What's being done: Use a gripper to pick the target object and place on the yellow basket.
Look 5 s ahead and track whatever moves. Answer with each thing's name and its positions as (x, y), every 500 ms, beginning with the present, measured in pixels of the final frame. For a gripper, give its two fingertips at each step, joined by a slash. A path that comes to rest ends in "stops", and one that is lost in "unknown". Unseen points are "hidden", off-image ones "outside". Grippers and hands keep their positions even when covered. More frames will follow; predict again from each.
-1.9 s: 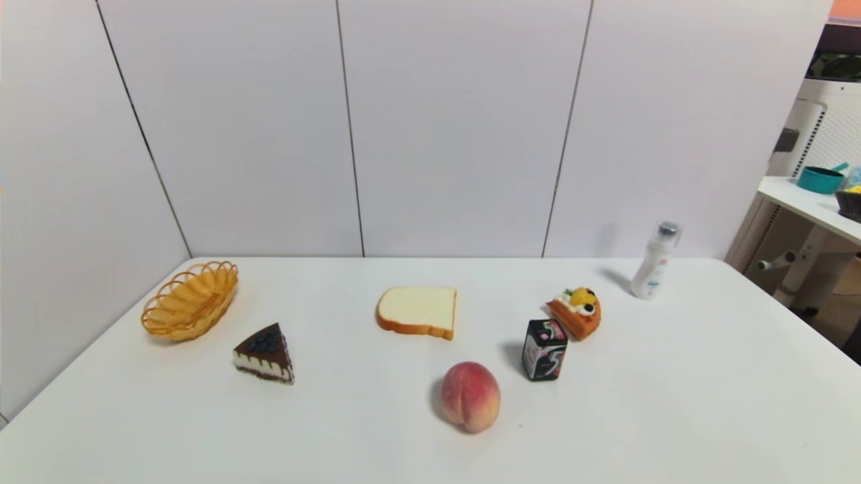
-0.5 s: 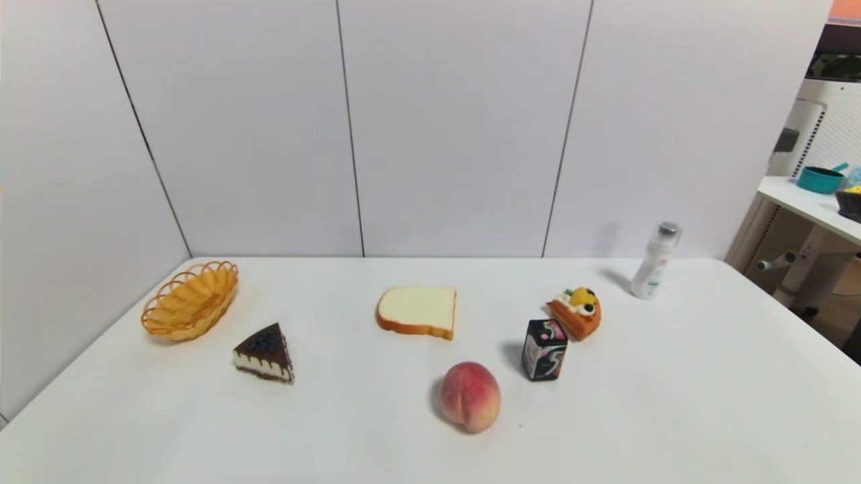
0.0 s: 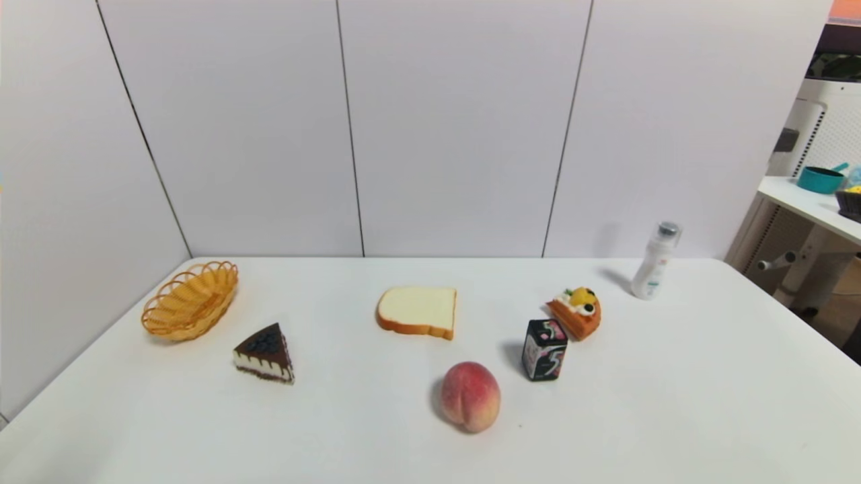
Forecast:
robot's left gripper: outside outside/(71, 60) (170, 125)/(232, 159) (245, 216)/(266, 274) (267, 266)/(275, 322) (273, 267)/(287, 314) (263, 287)/(296, 318) (241, 287)/(298, 290) (242, 319)/(300, 320) (235, 332)/(294, 334) (243, 345)/(289, 347)

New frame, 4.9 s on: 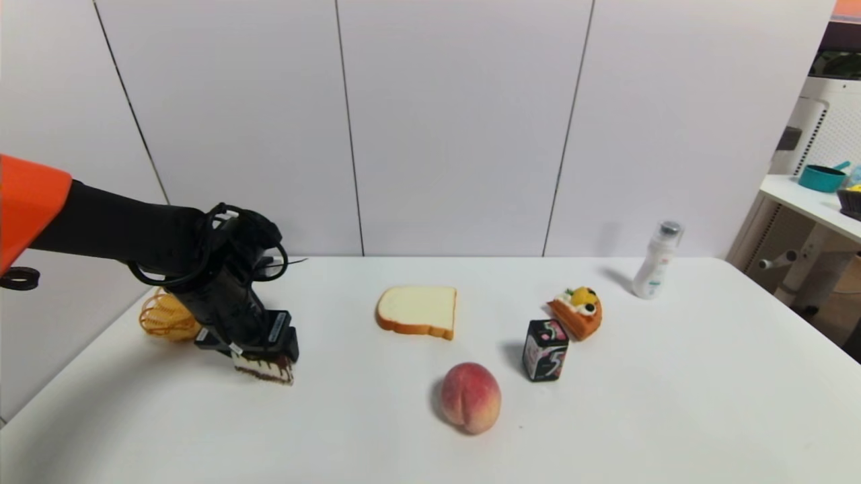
chocolate cake slice: (265, 355) (264, 353) (240, 310) (181, 278) (166, 277) (181, 267) (192, 273) (191, 285) (191, 290) stops
robot's left gripper: (240, 344)/(292, 346) (253, 347)/(281, 349) (230, 298)/(260, 300) (156, 259)/(189, 263) (151, 266)/(176, 277) (174, 254)/(191, 269) (188, 260)/(204, 274) (182, 266)/(207, 286) (175, 255)/(209, 278) (112, 152)/(165, 184) outside/(40, 117)

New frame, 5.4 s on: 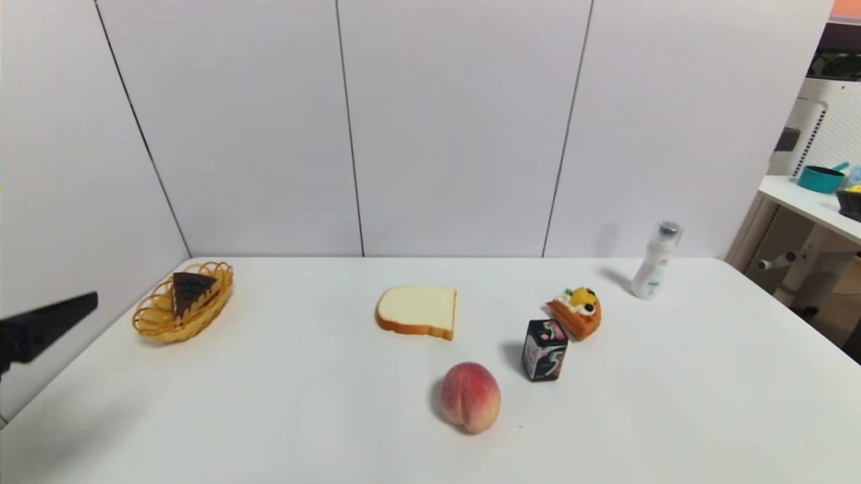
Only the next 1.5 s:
robot's left gripper: outside/(81, 277) (3, 430)/(103, 460) outside outside

